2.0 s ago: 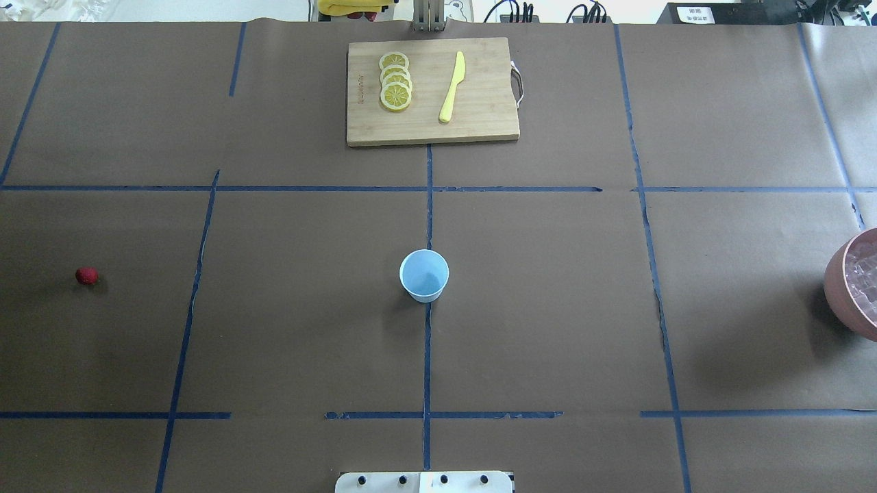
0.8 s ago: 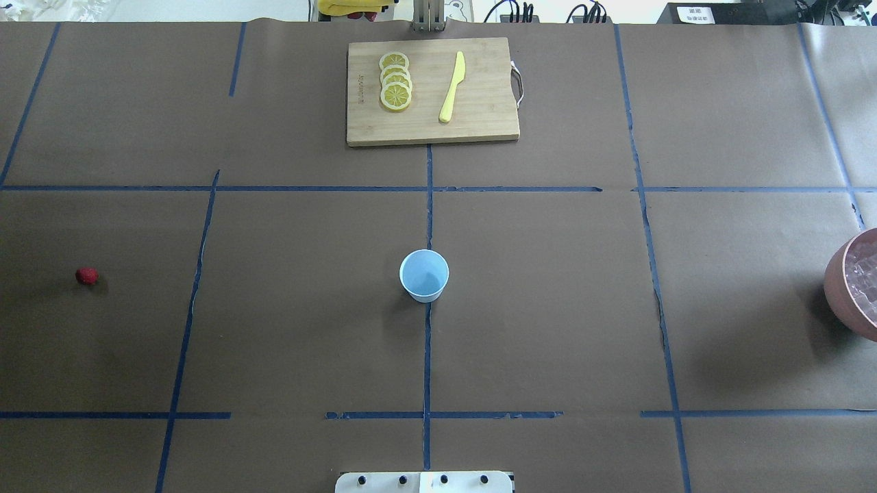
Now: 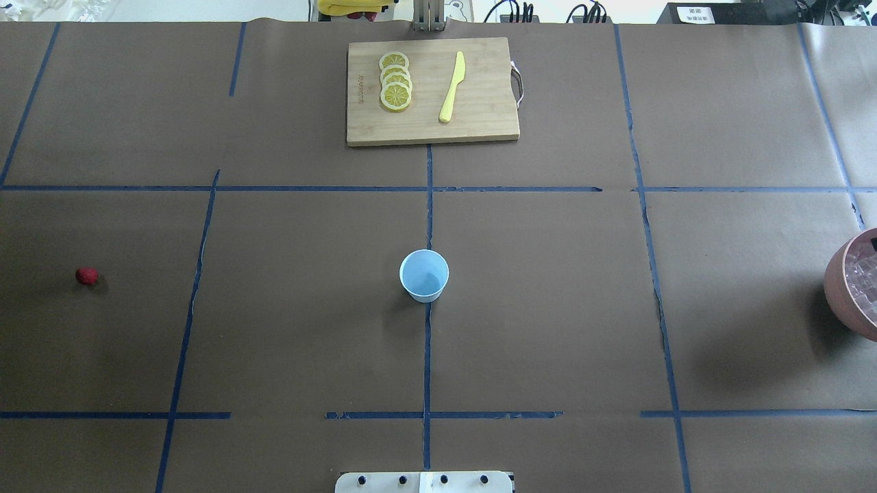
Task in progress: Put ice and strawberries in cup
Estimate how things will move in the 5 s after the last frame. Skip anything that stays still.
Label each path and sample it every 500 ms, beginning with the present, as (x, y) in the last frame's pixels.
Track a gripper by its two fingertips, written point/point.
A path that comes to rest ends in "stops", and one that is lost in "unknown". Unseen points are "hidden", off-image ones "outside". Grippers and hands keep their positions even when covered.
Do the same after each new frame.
right gripper: (872, 241)/(876, 248) (870, 259)/(874, 266) (866, 267)/(872, 277) outside outside outside (758, 183)/(762, 194) (647, 204)/(653, 213) (513, 235)/(520, 243) (427, 262)/(434, 270) (418, 267)/(427, 276)

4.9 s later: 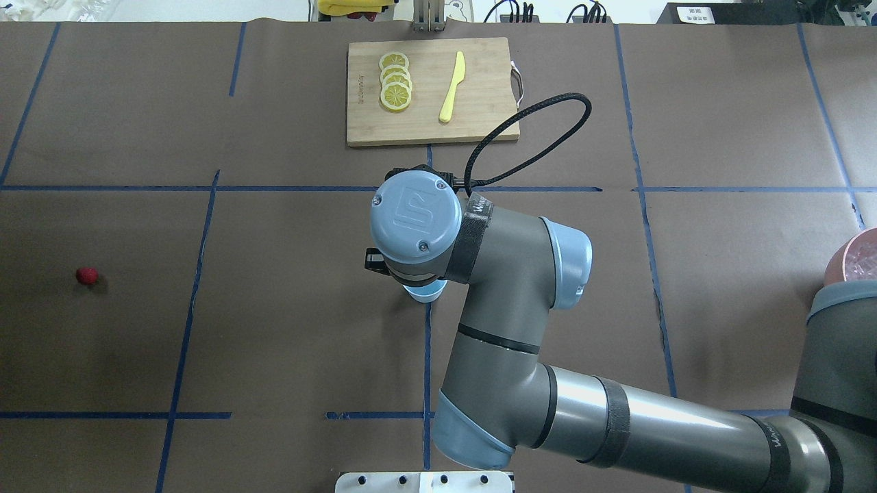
right gripper: (418, 267)/(426, 275) (417, 265)/(430, 276) (418, 248)/(431, 260) (511, 232)/(522, 243) (631, 216)/(640, 227) (752, 200)/(757, 210) (855, 227)/(863, 237) outside outside outside outside

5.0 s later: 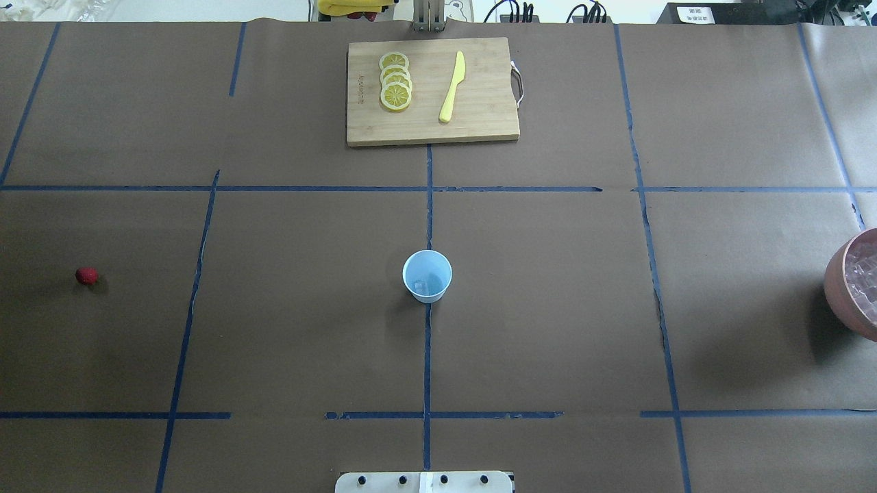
clear ice cube: hidden hidden hidden hidden (859, 253) (778, 245) (677, 236) (578, 226) hidden hidden hidden
right gripper: outside outside outside outside (859, 246)/(866, 256) (776, 239)/(784, 248) (673, 230)/(682, 237) (571, 221)/(581, 228) (502, 240)/(511, 247) (433, 259)/(441, 267) (415, 266)/(429, 276)

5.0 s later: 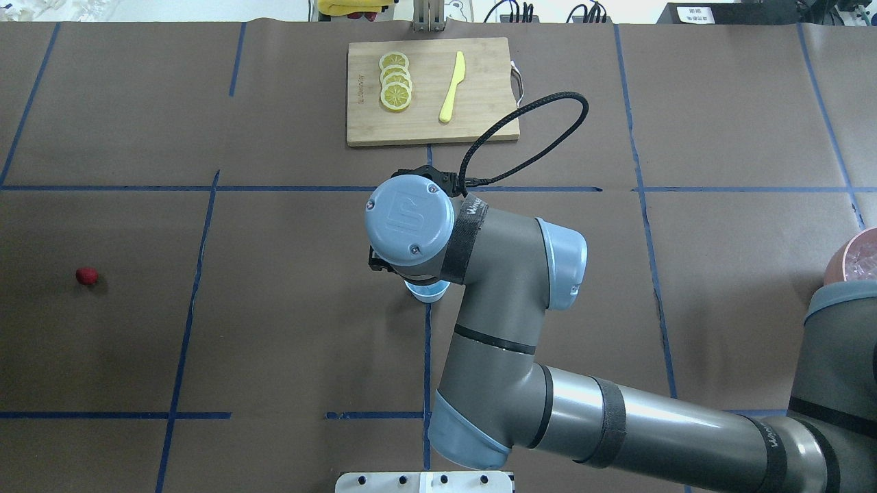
right gripper: (415, 266)/(429, 277) (473, 233)/(487, 244) (607, 237)/(618, 248) (752, 246)/(760, 257) (830, 257)/(837, 268) outside outside outside outside outside outside

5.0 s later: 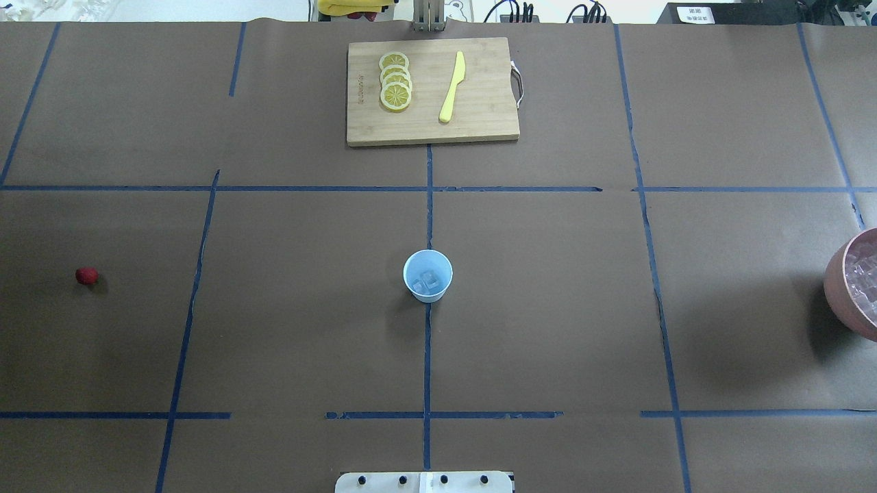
clear ice cube: hidden (821, 210) (688, 186) (546, 211) hidden hidden (433, 279) stops
right gripper: outside (821, 205)/(826, 216) (688, 182)/(694, 191) (541, 208)/(552, 213) (458, 241)/(467, 249) (419, 263)/(429, 272) (417, 258)/(430, 270) (464, 201)/(478, 213) (594, 155)/(603, 165) (696, 129)/(702, 138) outside

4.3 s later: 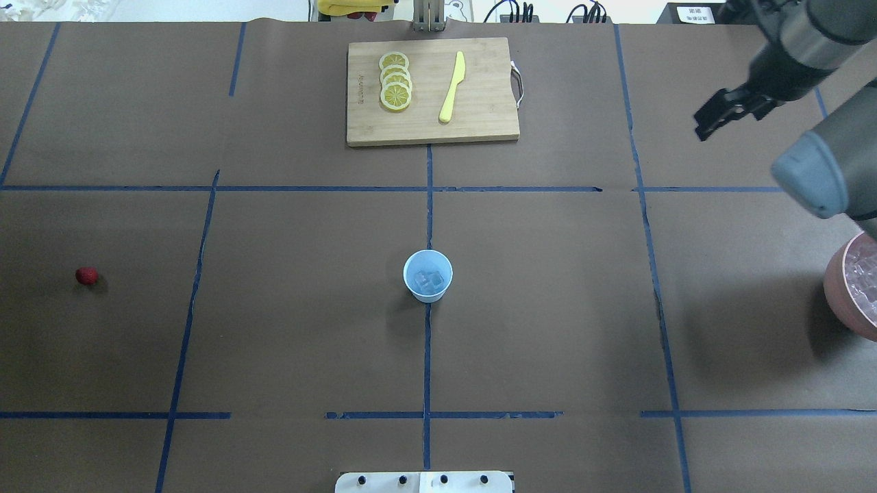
red strawberry: (88, 275) (88, 275) (88, 275) (88, 275) (88, 275) (88, 275) (88, 275) (88, 274) (93, 267) (116, 245) (196, 220)
left gripper: outside outside outside outside (65, 233)/(60, 240) (105, 261)/(100, 269) (109, 270)/(103, 279) (105, 270)/(99, 279) (106, 264)/(100, 274) (128, 240)/(121, 249) (207, 216)/(197, 226)

